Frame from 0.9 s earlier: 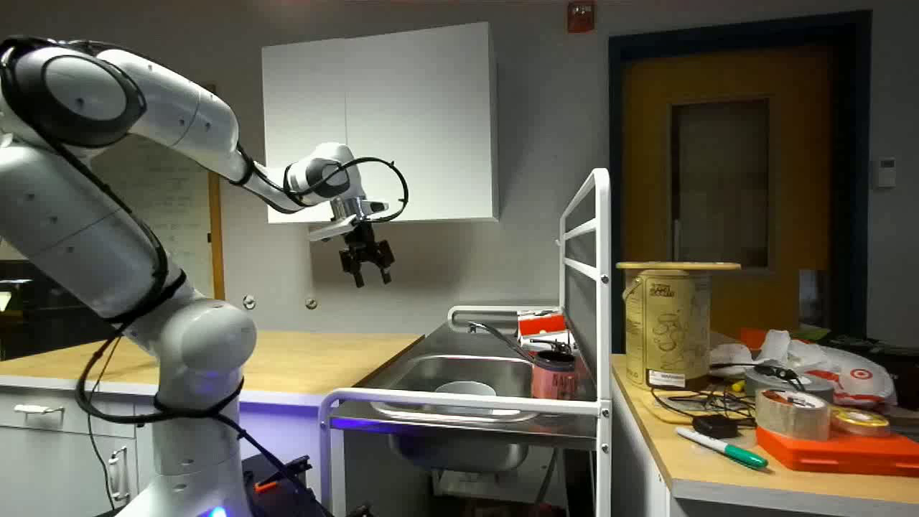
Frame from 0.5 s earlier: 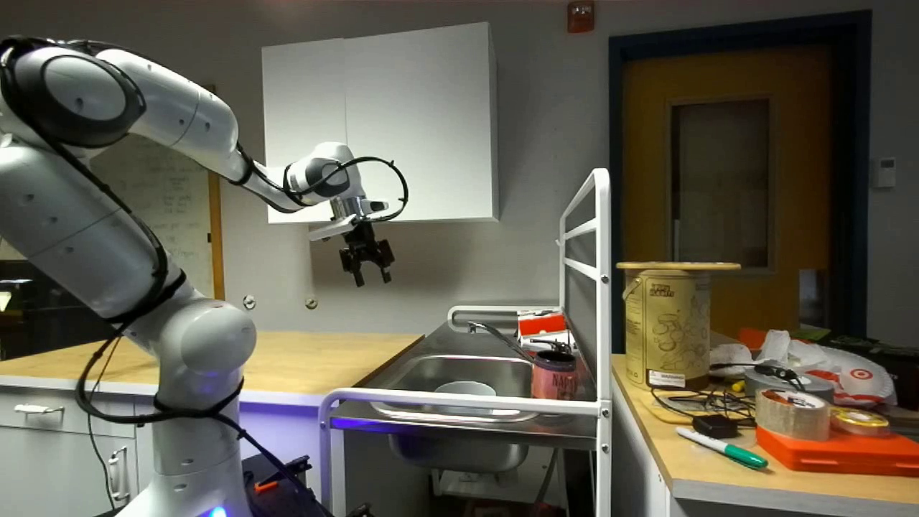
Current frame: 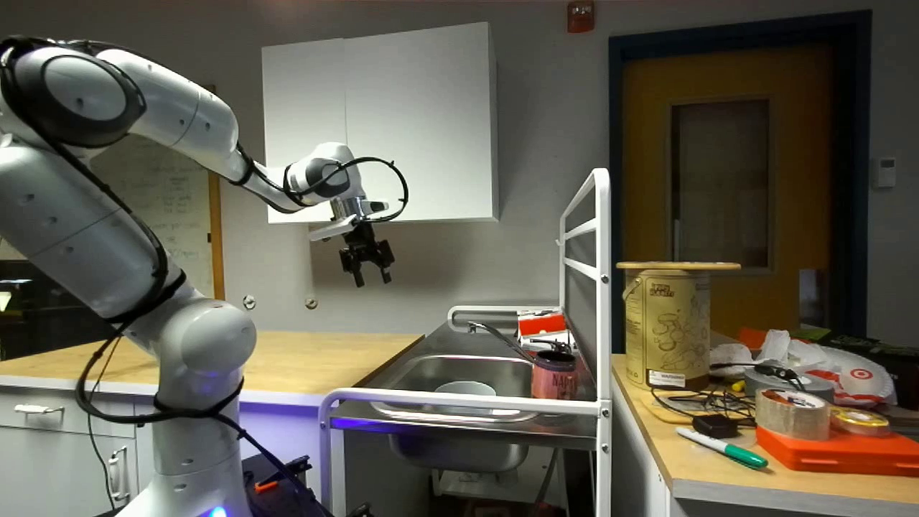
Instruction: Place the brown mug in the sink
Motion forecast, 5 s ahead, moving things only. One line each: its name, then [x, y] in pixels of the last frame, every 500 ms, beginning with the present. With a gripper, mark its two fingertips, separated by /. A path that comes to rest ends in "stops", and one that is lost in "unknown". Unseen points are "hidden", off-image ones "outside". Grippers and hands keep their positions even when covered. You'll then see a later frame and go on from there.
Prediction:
brown mug: [554, 379] [554, 379] [554, 379] [554, 379] [554, 379] [554, 379] [554, 379] [555, 379] [552, 377] [548, 374] [510, 375]
gripper: [387, 281]/[362, 284] [406, 284]/[381, 287] [450, 280]/[427, 283] [487, 281]/[464, 282] [520, 301]/[497, 298] [545, 329]/[523, 322] [562, 361]/[541, 349] [558, 370]/[550, 364] [554, 367]/[551, 366] [546, 365]/[544, 363] [502, 356]/[501, 355]

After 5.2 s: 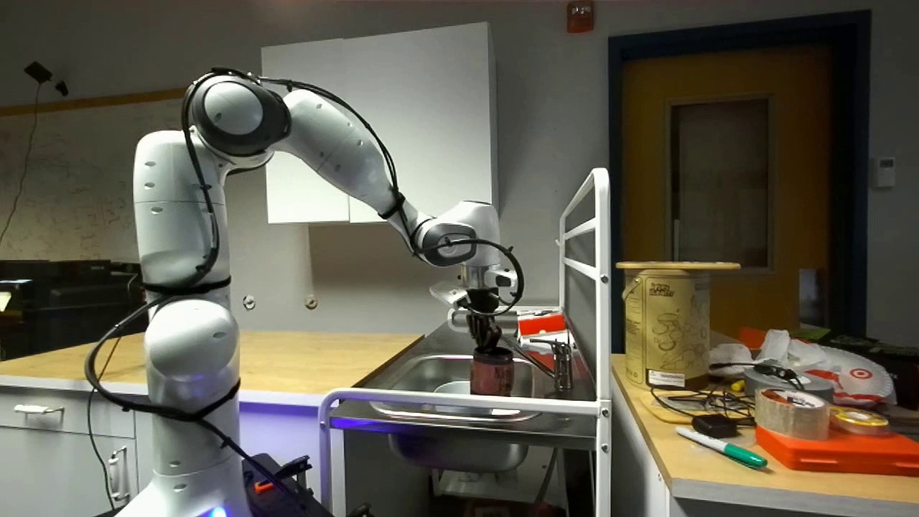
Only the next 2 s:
brown mug: [491, 376] [473, 394] [459, 412] stops
gripper: [486, 362]/[484, 360] [463, 377]/[461, 376] [452, 401]/[451, 400] [454, 416]/[449, 411] [461, 413]/[446, 400]

